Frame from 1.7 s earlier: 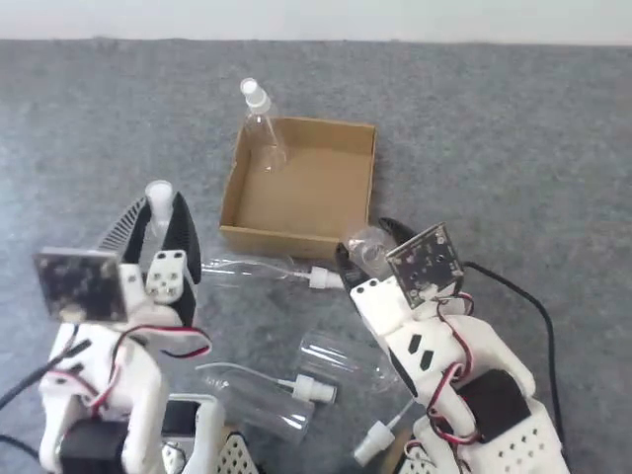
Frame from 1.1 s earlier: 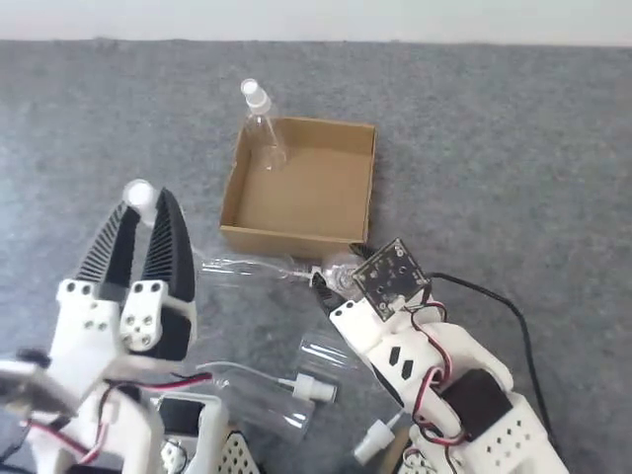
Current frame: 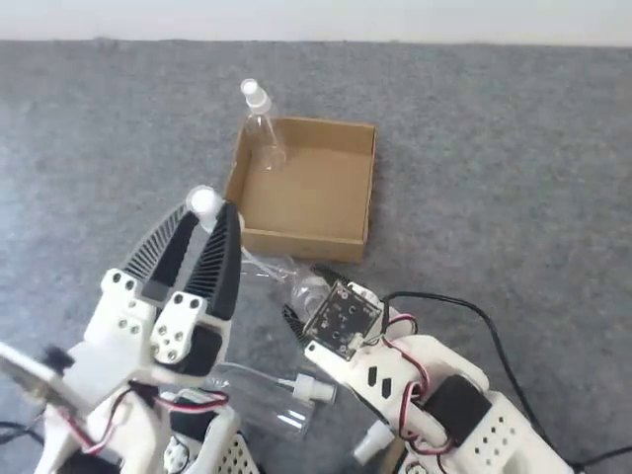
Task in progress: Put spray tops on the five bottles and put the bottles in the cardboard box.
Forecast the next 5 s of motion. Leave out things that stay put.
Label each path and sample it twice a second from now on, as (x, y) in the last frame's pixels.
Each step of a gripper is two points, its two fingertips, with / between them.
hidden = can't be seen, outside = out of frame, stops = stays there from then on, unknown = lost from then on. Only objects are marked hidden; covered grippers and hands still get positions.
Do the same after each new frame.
white spray top with tube: (219, 217) (243, 228) (266, 238) (271, 249) (296, 271) (306, 278) (318, 288) (325, 297) (328, 292) (336, 281) (342, 280)
clear plastic bottle: (311, 297) (309, 297) (307, 296) (309, 296) (314, 295) (316, 294) (319, 293) (320, 291) (323, 285) (334, 277) (342, 278)
left gripper: (189, 204)/(231, 202) (217, 212)/(257, 215) (245, 219)/(283, 228) (252, 229)/(290, 242) (285, 248)/(316, 269) (299, 256)/(323, 282) (316, 267)/(333, 299) (323, 273)/(343, 319) (298, 259)/(339, 312) (263, 244)/(312, 277) (223, 233)/(250, 242)
right gripper: (284, 306)/(313, 267) (282, 306)/(309, 267) (279, 306)/(306, 267) (281, 305)/(307, 266) (287, 303)/(314, 264) (290, 301)/(318, 262) (293, 300)/(320, 261) (295, 298)/(321, 261) (299, 292)/(326, 258) (310, 284)/(341, 253) (318, 283)/(350, 253)

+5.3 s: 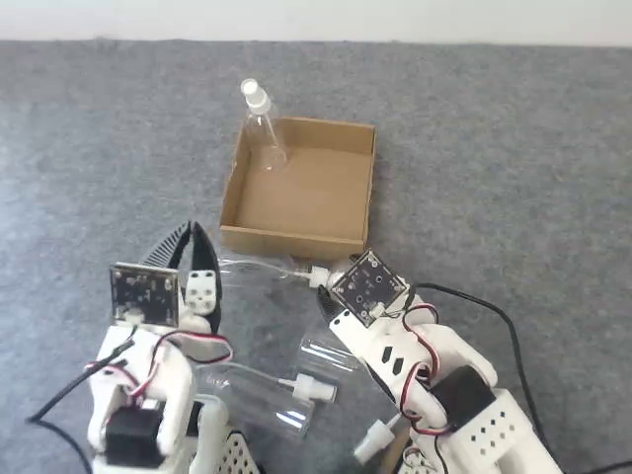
white spray top with tube: (342, 281) (342, 281) (334, 260) (325, 239) (312, 215) (282, 177) (260, 153) (251, 150) (250, 149) (248, 145) (247, 141)
clear plastic bottle: (342, 279) (342, 279) (333, 262) (325, 245) (312, 226) (288, 200) (269, 181) (261, 177) stops
left gripper: (190, 221)/(196, 222) (154, 213)/(159, 214) (154, 213)/(159, 214) (155, 213)/(160, 214) (153, 214)/(158, 215) (142, 214)/(148, 214) (135, 213)/(141, 213) stops
right gripper: (319, 285)/(351, 255) (318, 286)/(350, 257) (308, 263)/(342, 236) (299, 240)/(335, 216) (286, 216)/(323, 195) (261, 190)/(298, 170) (238, 167)/(279, 152) (226, 157)/(274, 148) (228, 162)/(275, 152) stops

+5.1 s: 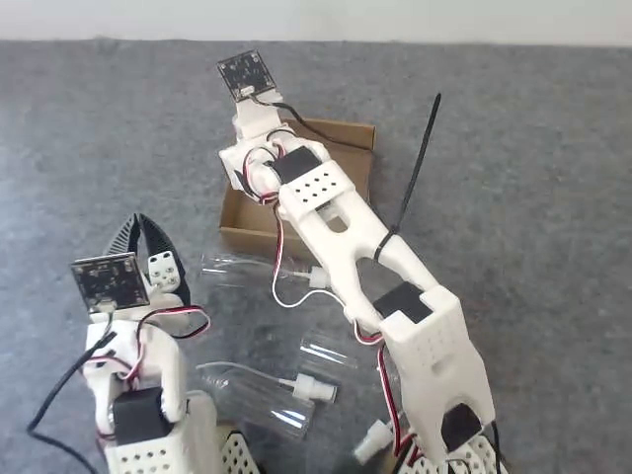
left gripper: (135, 213)/(141, 213) (135, 213)/(141, 213) (135, 213)/(141, 213) (135, 213)/(141, 213) (135, 213)/(141, 213) (135, 213)/(141, 213) (136, 214)/(142, 214) (137, 215)/(143, 215) (138, 214)/(143, 214) (138, 215)/(144, 215) (122, 213)/(128, 213)
right gripper: (229, 166)/(275, 156) (230, 167)/(277, 157) (236, 175)/(283, 162) (239, 189)/(291, 170) (239, 203)/(294, 181) (250, 207)/(303, 185) (271, 215)/(323, 191) (300, 242)/(350, 217) (319, 295)/(363, 264) (319, 368)/(354, 324) (319, 381)/(346, 333)

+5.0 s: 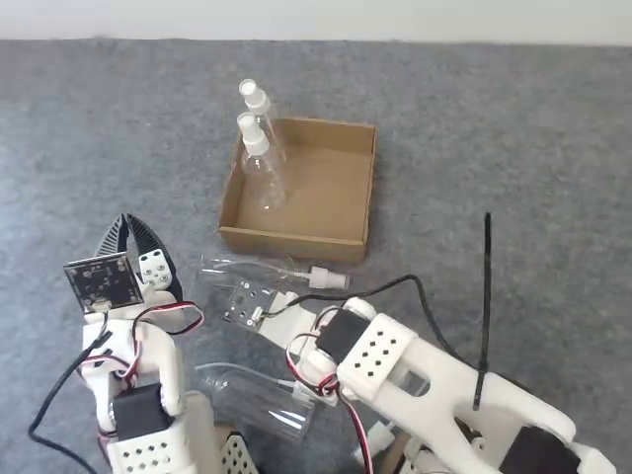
clear plastic bottle: (347, 361) (347, 361) (355, 351) (372, 335) (404, 322) (436, 311) (460, 288) (474, 295) (470, 294) (467, 293) (465, 290)
right gripper: (319, 381)/(346, 333) (321, 377)/(341, 338) (332, 364)/(354, 331) (352, 346)/(382, 321) (386, 323)/(424, 314) (424, 297)/(456, 311) (464, 269)/(474, 307) (469, 276)/(478, 313) (464, 276)/(478, 310) (458, 276)/(478, 308) (452, 280)/(481, 305)

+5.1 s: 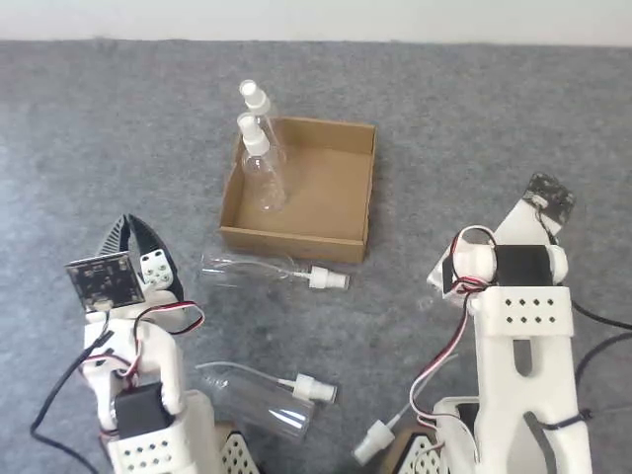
right gripper: (451, 281)/(482, 304) (448, 294)/(488, 298) (456, 306)/(483, 289) (464, 317)/(478, 279) (465, 319)/(470, 281) (462, 318)/(467, 281) (459, 313)/(466, 277) (461, 309)/(471, 274) (475, 317)/(483, 280) (484, 328)/(492, 290) (483, 336)/(492, 297)

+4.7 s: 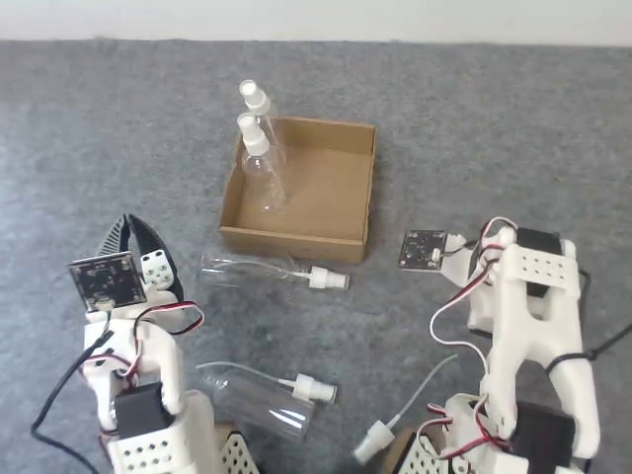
right gripper: (487, 334)/(495, 294) (480, 338)/(490, 298) (464, 327)/(487, 294) (442, 313)/(479, 288) (432, 311)/(474, 285) (435, 321)/(473, 287) (437, 325)/(472, 286) (437, 324)/(473, 283) stops

